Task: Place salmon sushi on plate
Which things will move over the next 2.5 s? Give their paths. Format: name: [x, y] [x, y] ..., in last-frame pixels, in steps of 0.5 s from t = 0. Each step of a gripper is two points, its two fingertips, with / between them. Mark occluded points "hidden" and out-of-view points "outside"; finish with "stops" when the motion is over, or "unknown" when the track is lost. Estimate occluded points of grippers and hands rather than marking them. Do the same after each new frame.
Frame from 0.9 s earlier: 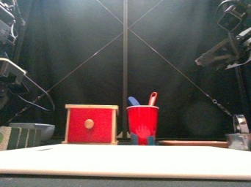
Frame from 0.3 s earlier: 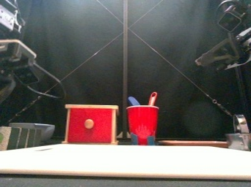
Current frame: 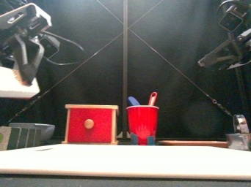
salmon sushi: [14, 83] [103, 74] [147, 80] [160, 89] [173, 98] [180, 103]
left gripper: [27, 84]/[6, 85] [113, 66]/[95, 75] [152, 71]/[142, 79] [165, 81]/[155, 87] [177, 91]/[168, 95] [185, 97]/[176, 100]
right gripper: [198, 62]/[200, 66] [200, 61]/[203, 65] [202, 65]/[205, 68] stops

